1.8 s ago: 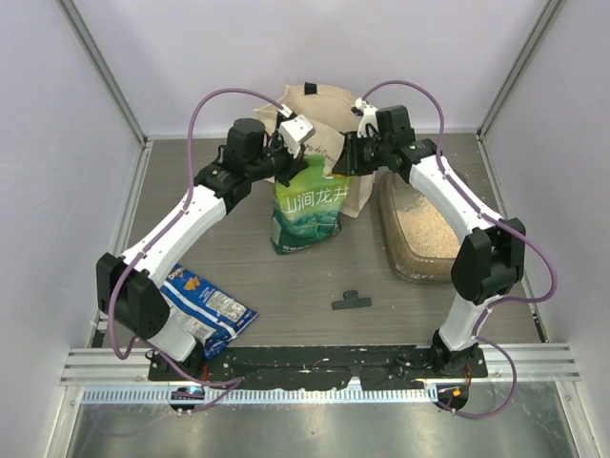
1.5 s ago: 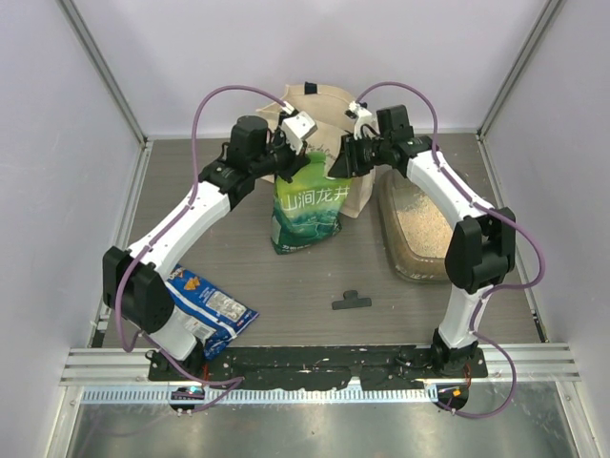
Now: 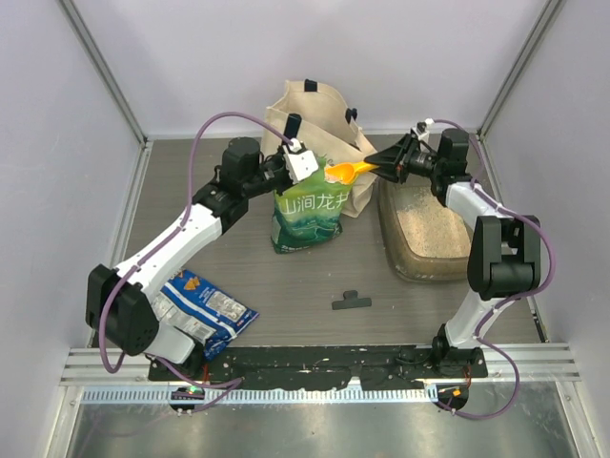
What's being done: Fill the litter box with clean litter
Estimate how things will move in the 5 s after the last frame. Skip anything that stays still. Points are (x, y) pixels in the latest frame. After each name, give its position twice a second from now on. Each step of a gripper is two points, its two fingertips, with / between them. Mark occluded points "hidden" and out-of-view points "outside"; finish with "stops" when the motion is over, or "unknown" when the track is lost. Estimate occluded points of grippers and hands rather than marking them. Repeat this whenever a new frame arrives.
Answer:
orange plastic scoop: (351, 171) (355, 171) (358, 171) (361, 171) (364, 171) (371, 168) (379, 165) (423, 173) (464, 192) (471, 211) (463, 195)
robot's right gripper: (366, 161)/(367, 167) (371, 161)/(370, 167) (378, 166)/(378, 173) (379, 165)/(379, 171) (387, 160)/(387, 165) (390, 160)/(390, 166) (406, 155)/(405, 161) (450, 165)/(448, 171) (499, 193)/(497, 198) (496, 217)/(499, 222) (469, 176)/(477, 175)

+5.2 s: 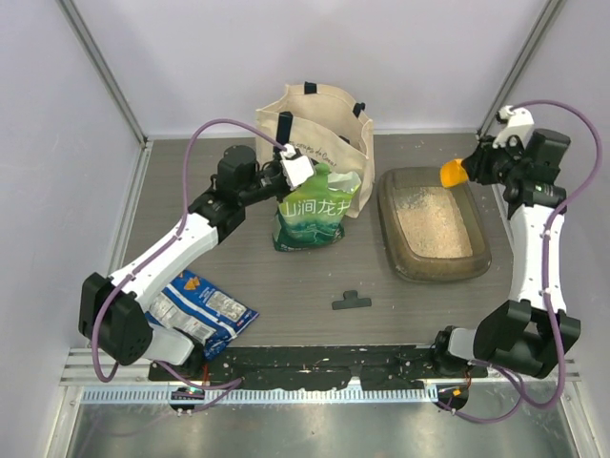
orange plastic scoop: (457, 172) (391, 138) (346, 171) (339, 179) (336, 185) (334, 183) hidden hidden (332, 180) (337, 176) (348, 175)
robot's left gripper: (309, 171)/(309, 171) (307, 176)/(307, 176) (303, 178)/(303, 178) (302, 180)/(302, 180) (309, 164)/(312, 171) (310, 169)/(317, 187) (305, 179)/(310, 194) (307, 180)/(307, 181) (305, 175)/(306, 175) stops
robot's right gripper: (463, 162)/(472, 161) (403, 123)/(409, 120) (356, 154)/(361, 150) (342, 177)/(347, 171) (340, 174)/(347, 171) (337, 176)/(345, 173) (330, 182)/(337, 180) (332, 179)/(338, 180) (338, 173)/(342, 177) (349, 165)/(353, 169) (365, 162)/(367, 168)

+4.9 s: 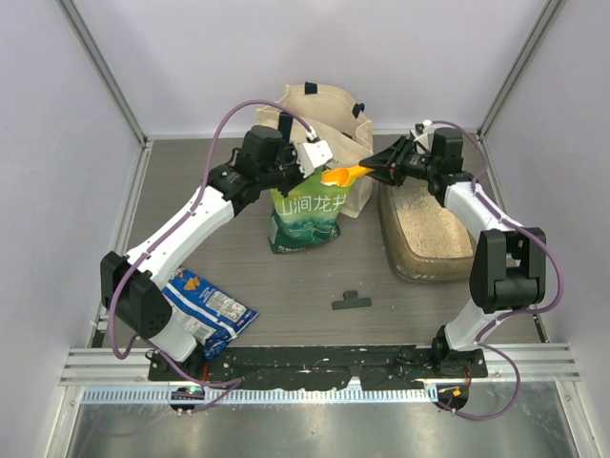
orange plastic scoop: (347, 175) (355, 175) (360, 176) (364, 177) (367, 173) (368, 168) (369, 167) (372, 167) (381, 163) (400, 159) (424, 172)
green litter bag: (308, 210) (312, 208) (318, 207) stops
robot's left gripper: (305, 174)/(306, 174) (309, 174)/(309, 174) (314, 175)/(314, 175) (319, 177)/(319, 177) (319, 175)/(319, 176) stops
robot's right gripper: (362, 164)/(364, 169) (373, 162)/(374, 168) (380, 162)/(382, 168) (385, 162)/(388, 168) (390, 155)/(393, 160) (392, 152)/(394, 158) (393, 155)/(395, 160) (400, 153)/(401, 158) (408, 150)/(409, 156) (443, 139)/(443, 145) (486, 153)/(488, 159)

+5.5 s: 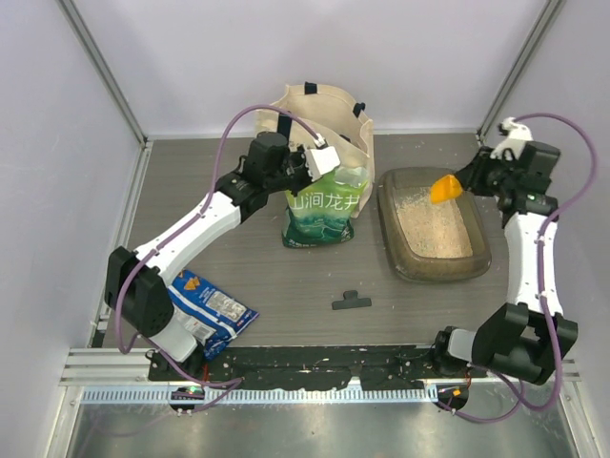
orange plastic scoop: (449, 186) (419, 181) (384, 183) (349, 185) (347, 190) (340, 189) hidden hidden (336, 185) (344, 178) (355, 178)
green litter bag: (322, 206) (322, 207) (321, 208) (320, 209) (320, 209) (318, 209) (313, 211) (311, 213) (308, 214) (308, 213) (311, 210)
robot's left gripper: (319, 171)/(319, 172) (317, 175)/(317, 176) (318, 177)/(318, 177) (316, 183)/(316, 183) (317, 184)/(317, 184) (316, 183)/(316, 183) (314, 182)/(314, 183) (314, 183)/(314, 183) (309, 181)/(309, 181) (307, 179)/(307, 179) (312, 176)/(312, 176)
robot's right gripper: (459, 175)/(467, 176) (432, 122)/(440, 120) (372, 155)/(378, 152) (346, 171)/(352, 165) (345, 181)/(353, 178) (341, 189)/(349, 187) (330, 195)/(336, 190) (333, 189)/(338, 190) (341, 175)/(345, 179) (357, 164)/(359, 169) (371, 165)/(372, 171)

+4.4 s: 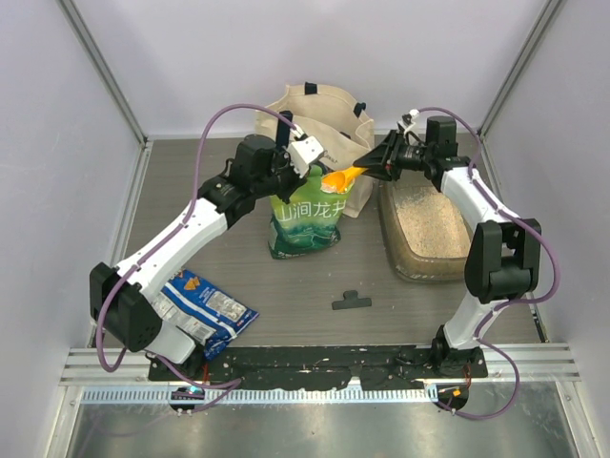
orange plastic scoop: (343, 178) (353, 178) (360, 177) (363, 176) (366, 173) (368, 170) (370, 170) (375, 169) (376, 166) (395, 160) (432, 154)
green litter bag: (308, 213) (311, 210) (317, 209) stops
robot's right gripper: (356, 164)/(358, 169) (369, 163)/(370, 169) (378, 164)/(378, 170) (382, 162)/(382, 168) (389, 157)/(390, 163) (395, 157)/(395, 163) (400, 155)/(399, 160) (403, 155)/(402, 161) (406, 153)/(405, 159) (421, 149)/(420, 155) (466, 146)/(464, 152)

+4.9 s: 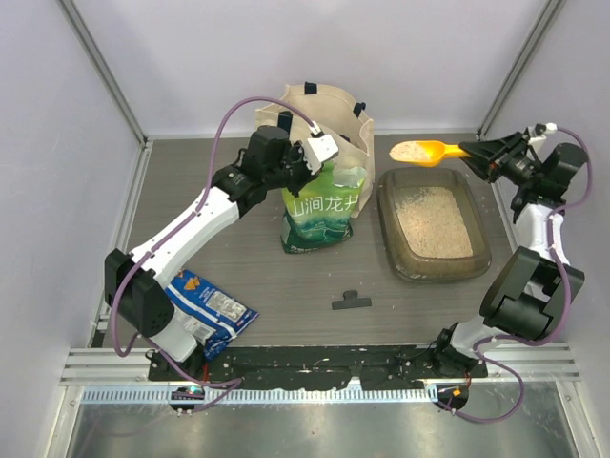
orange plastic scoop: (428, 153) (449, 173) (456, 198) (457, 186) (399, 149) (360, 168) (350, 180) (344, 186) hidden hidden (335, 186)
robot's right gripper: (461, 146)/(459, 152) (477, 170)/(476, 176) (480, 195)/(483, 200) (459, 175)/(468, 176) (417, 124)/(423, 122) (367, 158)/(372, 154) (351, 172)/(356, 166) (344, 175)/(352, 171) (337, 189)/(345, 186) (339, 185)/(346, 184) (338, 179)/(342, 181)

